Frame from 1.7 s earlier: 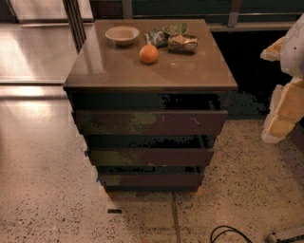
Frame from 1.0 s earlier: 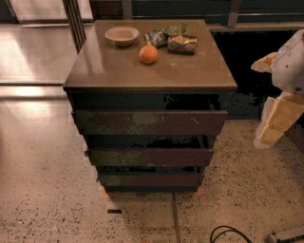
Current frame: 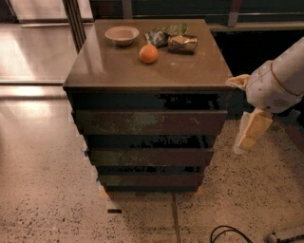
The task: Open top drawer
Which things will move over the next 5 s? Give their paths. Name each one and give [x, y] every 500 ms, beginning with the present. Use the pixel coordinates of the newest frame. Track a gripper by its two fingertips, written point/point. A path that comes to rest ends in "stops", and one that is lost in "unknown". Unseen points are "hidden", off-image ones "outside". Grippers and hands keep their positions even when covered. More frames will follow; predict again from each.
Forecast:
robot gripper: [227, 83]/[238, 151] [223, 94]/[236, 159] [215, 101]/[227, 163] [204, 105]/[214, 166] [194, 110]/[202, 169] [190, 108]/[197, 165] [179, 104]/[185, 158] [175, 106]/[181, 155] [175, 106]/[181, 155] [172, 106]/[178, 156] [170, 107]/[176, 156]

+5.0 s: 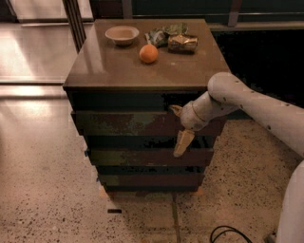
dark gray top drawer: [149, 122] [150, 124] [150, 126] [150, 128] [150, 128] [149, 130] [149, 135] [149, 140] [149, 140] [149, 151] [149, 151]
robot gripper: [170, 107]/[176, 156] [171, 108]/[178, 157] [171, 111]/[180, 159] [172, 112]/[181, 159] [171, 112]/[181, 161] [171, 115]/[182, 163] [174, 122]/[187, 168] [177, 128]/[192, 173] [178, 129]/[194, 176] [189, 144]/[212, 198] [190, 147]/[214, 205]

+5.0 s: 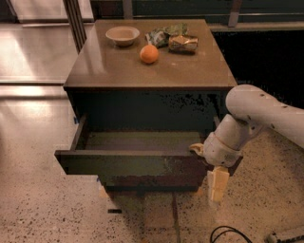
dark gray top drawer: [149, 151] [149, 153] [149, 154] [149, 154] [149, 155] [149, 157] [149, 158] [149, 159] [149, 164] [149, 170] [149, 174]
robot gripper: [190, 147]/[214, 205] [195, 151]/[221, 211] [196, 153]/[223, 214] [196, 154]/[222, 216] [195, 155]/[221, 217] [196, 159]/[223, 220] [196, 160]/[224, 222] [196, 162]/[226, 224] [199, 169]/[232, 232] [201, 180]/[238, 239] [202, 191]/[242, 241]

